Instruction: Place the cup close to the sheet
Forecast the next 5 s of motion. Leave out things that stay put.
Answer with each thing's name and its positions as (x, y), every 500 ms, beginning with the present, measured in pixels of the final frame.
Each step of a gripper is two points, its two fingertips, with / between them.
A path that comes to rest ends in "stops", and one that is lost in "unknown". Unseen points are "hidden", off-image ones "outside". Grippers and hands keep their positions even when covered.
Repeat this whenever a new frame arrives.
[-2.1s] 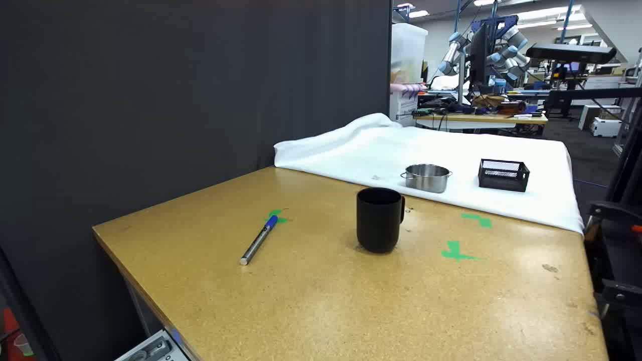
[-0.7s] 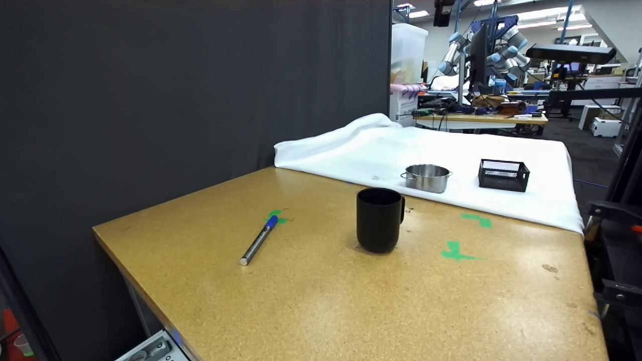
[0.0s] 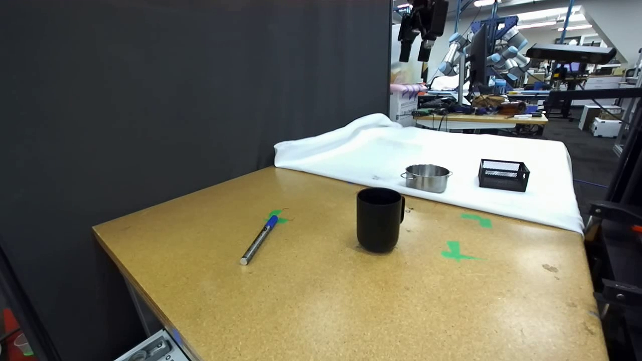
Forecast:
gripper: (404, 61)/(422, 61) (401, 72)/(430, 74) (401, 101)/(431, 104) (394, 116)/(421, 122) (394, 116)/(420, 122) (383, 127)/(407, 135) (367, 169)/(391, 180) (373, 181)/(400, 192) (406, 196)/(441, 208) (422, 187)/(456, 201) (387, 182)/(413, 200)

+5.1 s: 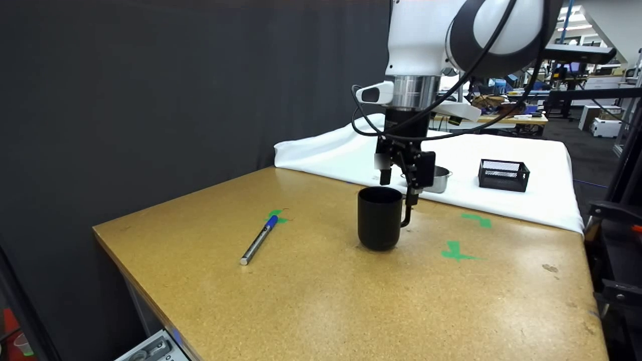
black mug: (382, 218) (382, 218) (382, 218) (382, 218) (385, 214) (388, 199) (375, 172) (362, 147) (351, 160) (342, 173) (335, 186)
gripper: (384, 185)/(410, 204) (386, 202)/(410, 220) (392, 199)/(418, 216) (399, 201)/(419, 214) (405, 205)/(410, 208) (414, 186)/(419, 189) (406, 150)/(411, 152) (379, 139)/(383, 141) (366, 163)/(370, 165) (354, 164)/(359, 166) (344, 156)/(361, 162)

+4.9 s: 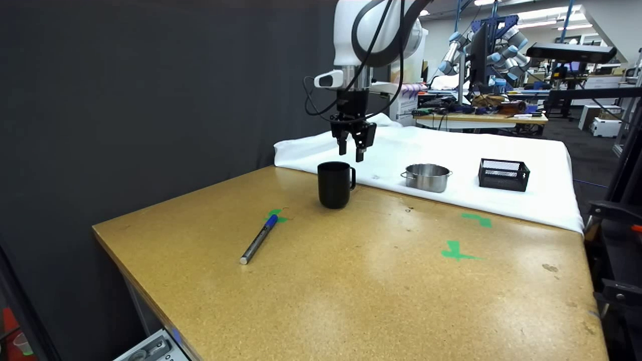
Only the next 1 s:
gripper: (344, 156)/(359, 162) (344, 150)/(367, 157) (351, 133)/(374, 138)

